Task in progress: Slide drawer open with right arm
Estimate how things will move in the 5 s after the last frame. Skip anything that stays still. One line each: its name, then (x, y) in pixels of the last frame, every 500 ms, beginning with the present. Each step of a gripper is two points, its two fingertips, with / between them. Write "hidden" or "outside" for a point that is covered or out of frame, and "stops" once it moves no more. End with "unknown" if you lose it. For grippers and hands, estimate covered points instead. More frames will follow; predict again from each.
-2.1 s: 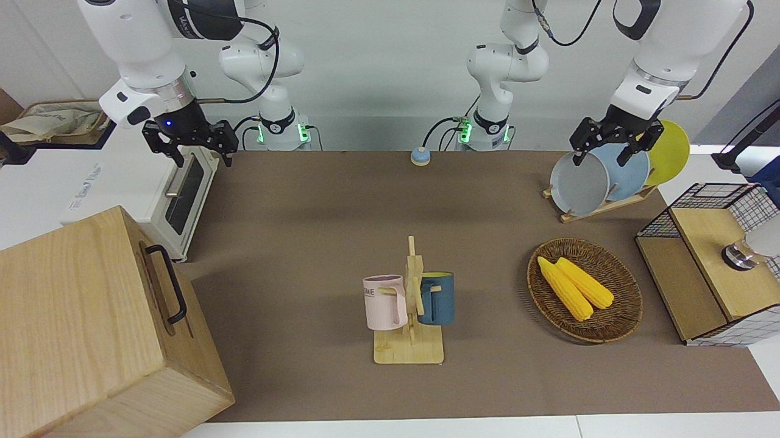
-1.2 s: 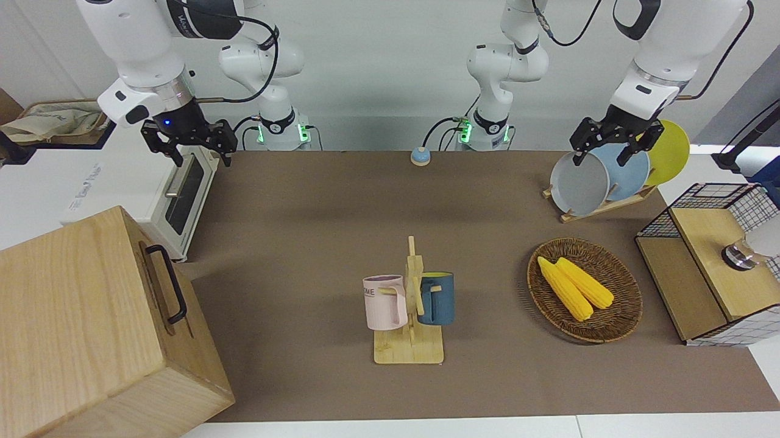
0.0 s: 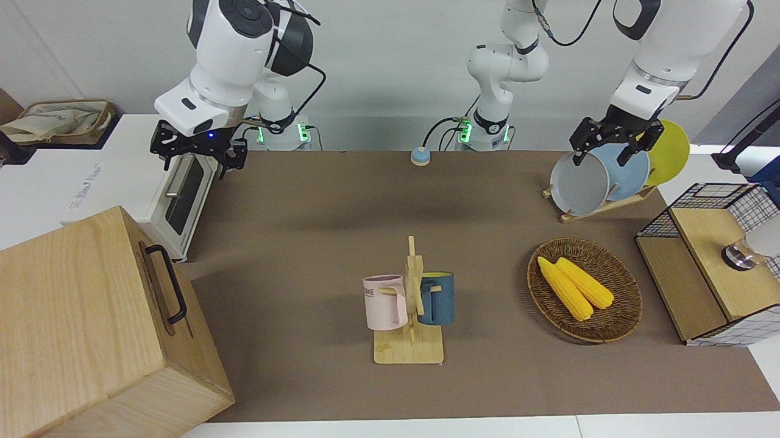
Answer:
wooden drawer with black handle: (83, 333) (83, 333) (83, 333) (83, 333) (83, 333) (83, 333) (83, 333) (83, 333) (83, 333) (92, 329) (116, 318)
robot's right gripper: (168, 168)/(218, 177) (172, 196)/(217, 209) (170, 218)/(209, 233) (174, 242)/(203, 258) (182, 254)/(207, 273) (168, 261)/(190, 279) (164, 268)/(185, 283) (154, 273)/(168, 283) (161, 279)/(165, 283) (165, 277)/(170, 281) (198, 262)/(201, 266)

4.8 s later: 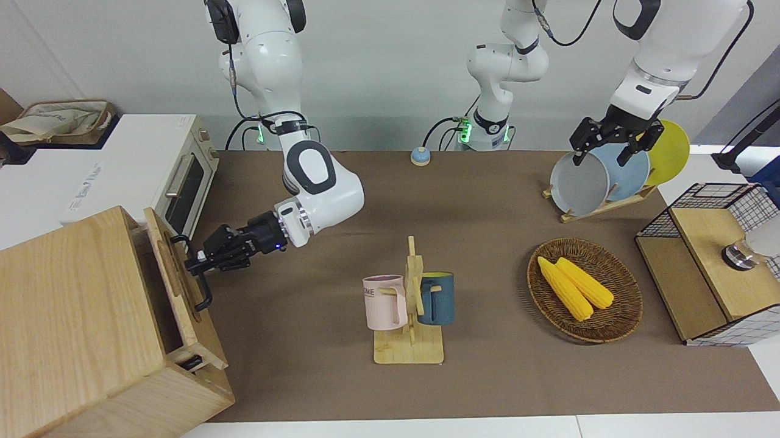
wooden drawer with black handle: (107, 322) (130, 312) (156, 300) (180, 290) (201, 280) (220, 271) stops
small green packet: hidden (146, 290) (170, 278) (194, 268) (216, 259) (236, 249) stops
robot's right gripper: (187, 267)/(191, 271) (211, 257)/(214, 261) (238, 245)/(240, 249) (262, 235)/(264, 239) (283, 226)/(286, 230) (301, 217)/(303, 222) (304, 215)/(306, 219) (304, 216)/(306, 220) (309, 207)/(315, 222) (313, 198)/(324, 224) (315, 191)/(336, 214)

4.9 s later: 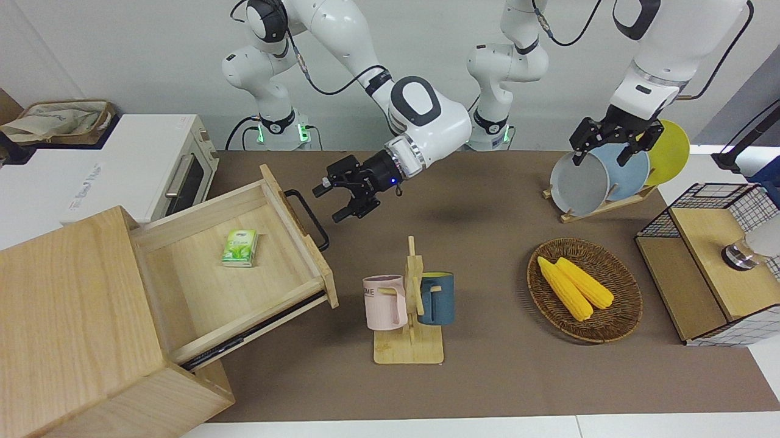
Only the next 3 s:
robot's right gripper: (315, 194)/(334, 218) (306, 180)/(334, 202) (280, 166)/(319, 184) (242, 154)/(286, 166) (208, 157)/(252, 164) (193, 160)/(238, 160) (183, 166)/(228, 164)

